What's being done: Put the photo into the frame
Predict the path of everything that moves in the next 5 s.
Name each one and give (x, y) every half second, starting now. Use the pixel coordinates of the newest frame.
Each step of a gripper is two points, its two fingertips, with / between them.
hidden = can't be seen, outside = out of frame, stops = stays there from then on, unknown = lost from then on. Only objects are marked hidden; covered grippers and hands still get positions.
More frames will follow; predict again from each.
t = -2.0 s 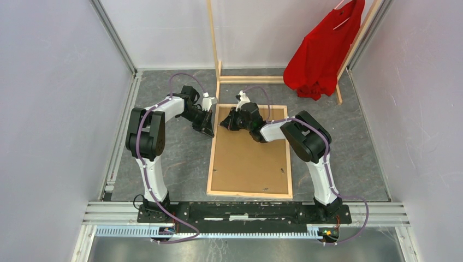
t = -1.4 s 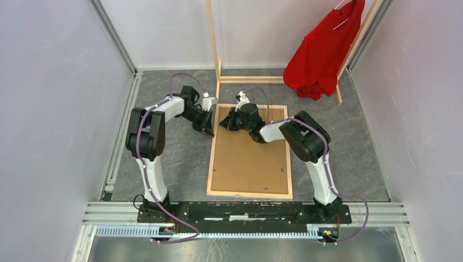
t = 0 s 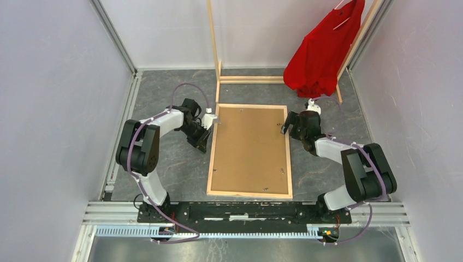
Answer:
wooden picture frame: (250, 151) (253, 150) (241, 153) (241, 153) (241, 153) (240, 153) (241, 155) (245, 160) (243, 154) stops
robot's left gripper: (204, 151)/(206, 152) (209, 163)/(211, 164) (213, 169)/(217, 177) (184, 115)/(191, 119) (182, 121)/(184, 121) (187, 131)/(189, 132) (185, 147)/(187, 148) (190, 162)/(191, 163) (188, 154)/(189, 155) (188, 141)/(189, 142) (190, 146)/(193, 147)
robot's right gripper: (282, 127)/(299, 132) (260, 113)/(277, 115) (237, 110)/(253, 109) (265, 114)/(285, 115) (282, 163)/(300, 165) (276, 174)/(293, 178) (278, 152)/(296, 156) (278, 144)/(296, 147) (271, 129)/(288, 133) (269, 119)/(284, 120) (218, 154)/(225, 151)

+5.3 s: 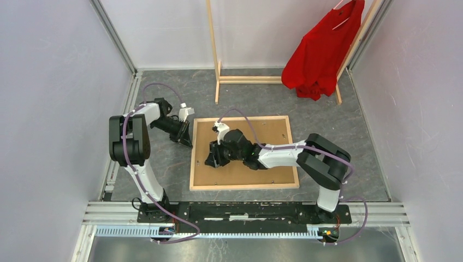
robot's right gripper: (206, 162)/(211, 159) (199, 161)/(202, 160) (199, 163)/(201, 161) (197, 163)/(199, 162) (196, 163)/(197, 162) (196, 163)/(197, 162) (209, 137)/(212, 136) (225, 129)/(231, 128) (234, 122)/(238, 122) (211, 125)/(211, 125) (215, 126)/(215, 126)

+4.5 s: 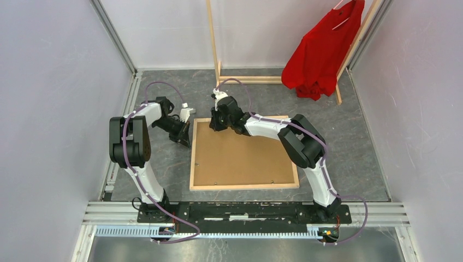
robot's right gripper: (211, 125)/(211, 125) (215, 126)/(215, 126) (217, 124)/(217, 124) (219, 122)/(219, 122) (220, 122)/(220, 122) (218, 122)/(218, 122) (218, 121)/(218, 121) (246, 122)/(246, 122) (271, 128)/(271, 128) (266, 123)/(266, 123) (264, 122)/(264, 122)

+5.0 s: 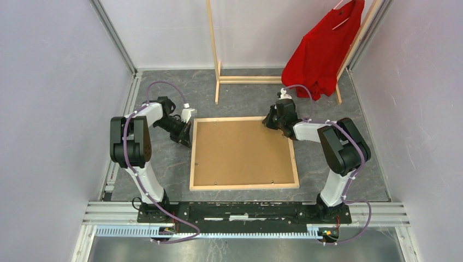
robot's left gripper: (191, 147)/(191, 148) (191, 147)/(191, 148) (191, 147)/(191, 148) (190, 147)/(191, 147) (190, 147)/(191, 147) (190, 147)/(191, 147) (190, 147)/(191, 147) (190, 141)/(193, 142) (197, 139)/(200, 141) stops
robot's right gripper: (264, 121)/(264, 121) (264, 120)/(264, 120) (265, 118)/(265, 118) (276, 135)/(276, 135) (281, 136)/(281, 136) (283, 134)/(283, 134) (286, 134)/(286, 134) (286, 130)/(286, 130) (283, 130)/(283, 130) (285, 132)/(285, 132) (287, 134)/(287, 134)

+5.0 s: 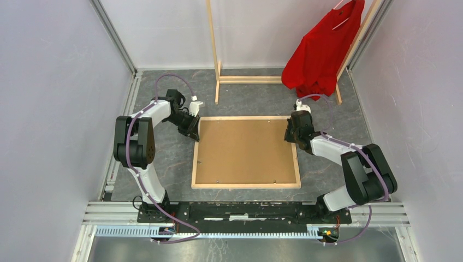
robot's left gripper: (198, 140)/(199, 140) (198, 140)/(199, 140) (197, 140)/(199, 140) (197, 140)/(199, 140) (197, 140)/(198, 140) (197, 140)/(198, 140) (197, 140)/(198, 140) (197, 140)/(198, 140) (196, 139)/(200, 142) (187, 137)/(197, 145) (185, 146)/(194, 156)
robot's right gripper: (287, 134)/(287, 134) (288, 135)/(288, 135) (286, 134)/(286, 134) (288, 132)/(288, 132) (290, 131)/(290, 131) (288, 131)/(288, 131) (289, 132)/(289, 132) (289, 133)/(289, 133) (273, 133)/(284, 131) (238, 189)/(241, 175) (241, 192)/(243, 183)

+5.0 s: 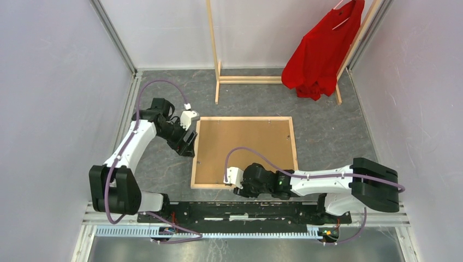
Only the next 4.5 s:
wooden picture frame: (245, 153) (243, 152) (237, 148) (236, 145) (235, 143) (234, 139) (232, 134) (225, 132) (231, 122) (246, 122)
robot's left gripper: (185, 146)/(194, 155) (184, 151)/(191, 168) (187, 151)/(188, 174) (190, 147)/(189, 162) (191, 143)/(190, 147) (191, 140)/(190, 144) (189, 134)/(190, 139) (175, 99)/(188, 121) (174, 89)/(190, 109) (171, 103)/(188, 119)
robot's right gripper: (241, 192)/(242, 183) (242, 187)/(243, 184) (221, 171)/(222, 168) (220, 167)/(221, 164) (218, 163)/(224, 148) (228, 170)/(233, 149) (239, 149)/(242, 142) (223, 129)/(226, 123) (236, 102)/(240, 99) (261, 106)/(265, 105)

